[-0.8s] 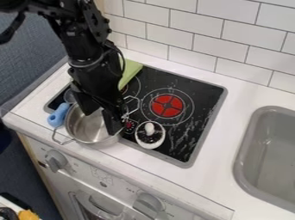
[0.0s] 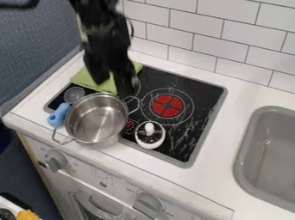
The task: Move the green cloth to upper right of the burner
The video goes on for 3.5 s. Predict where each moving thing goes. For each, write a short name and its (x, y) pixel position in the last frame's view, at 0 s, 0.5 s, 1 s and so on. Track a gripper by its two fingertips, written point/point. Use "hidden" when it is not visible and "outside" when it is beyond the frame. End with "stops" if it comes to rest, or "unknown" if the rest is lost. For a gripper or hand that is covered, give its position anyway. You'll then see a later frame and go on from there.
green cloth: (107, 73) (107, 73) (107, 73) (107, 73) (130, 78) (167, 86) (189, 93) (207, 99)
black robot gripper: (100, 83)/(124, 98) (88, 55)/(112, 66) (84, 58)/(108, 67) (84, 66)/(108, 74) (109, 72)/(133, 82) (142, 71)/(169, 81) (160, 64)/(190, 74) (174, 59)/(207, 68)

